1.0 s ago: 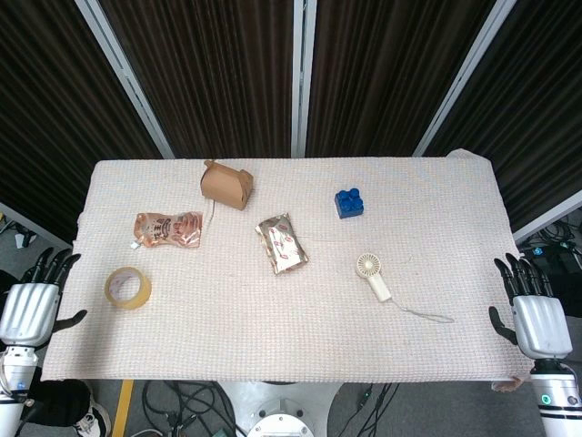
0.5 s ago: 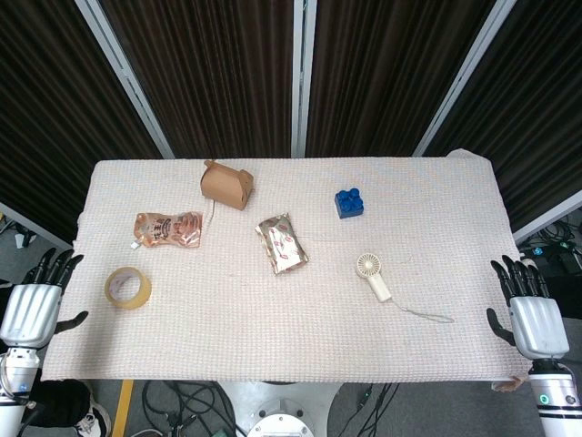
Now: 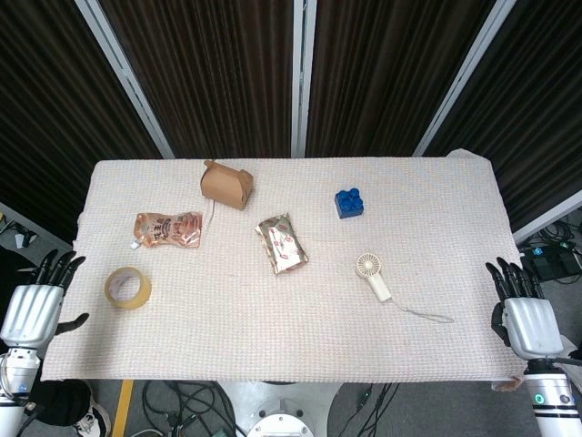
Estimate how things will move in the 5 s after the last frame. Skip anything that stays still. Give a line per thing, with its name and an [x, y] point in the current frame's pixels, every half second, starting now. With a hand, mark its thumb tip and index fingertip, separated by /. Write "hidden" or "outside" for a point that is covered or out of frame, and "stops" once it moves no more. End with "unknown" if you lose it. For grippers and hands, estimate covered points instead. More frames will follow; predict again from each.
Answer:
right robot hand: [498, 305]/[487, 264] [480, 297]/[464, 254] [437, 303]/[419, 262] [408, 308]/[390, 274] [398, 304]/[380, 273] [396, 305]/[379, 275] [395, 305]/[378, 275] [394, 306]/[377, 276] [395, 307]/[378, 277] [419, 293]/[402, 254] [484, 300]/[474, 252]

